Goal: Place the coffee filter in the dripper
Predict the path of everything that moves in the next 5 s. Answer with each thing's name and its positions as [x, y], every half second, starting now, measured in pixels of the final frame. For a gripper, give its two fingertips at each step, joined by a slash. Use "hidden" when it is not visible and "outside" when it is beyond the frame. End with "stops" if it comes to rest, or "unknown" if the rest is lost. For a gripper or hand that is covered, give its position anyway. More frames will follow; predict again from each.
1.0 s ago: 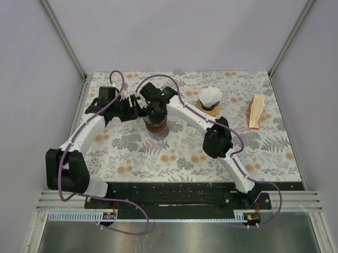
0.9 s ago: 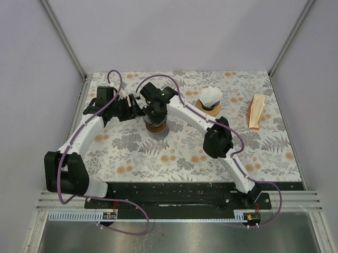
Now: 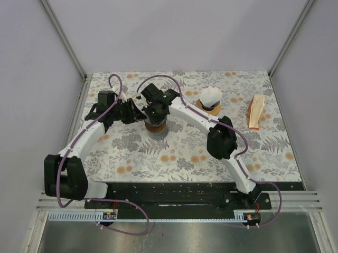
robot's right gripper: [155, 125]/[155, 125] [153, 124]/[154, 123] [151, 119]/[153, 117] [158, 113]/[163, 109] [158, 114]/[163, 110] [156, 115]/[163, 110] [154, 115]/[157, 111] [153, 112]/[153, 111] [154, 119]/[158, 113] [154, 119]/[160, 111] [152, 116]/[161, 105]

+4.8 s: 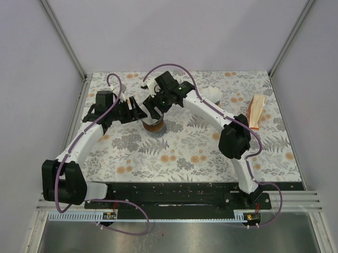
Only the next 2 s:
robot's left gripper: [137, 118]/[147, 115] [132, 113]/[144, 111] [112, 104]/[127, 101] [99, 109]/[116, 105] [99, 120]/[115, 117]
robot's right gripper: [153, 118]/[161, 107] [153, 108]/[164, 96] [195, 81]/[214, 75] [224, 92]/[243, 93] [243, 109]/[262, 115]

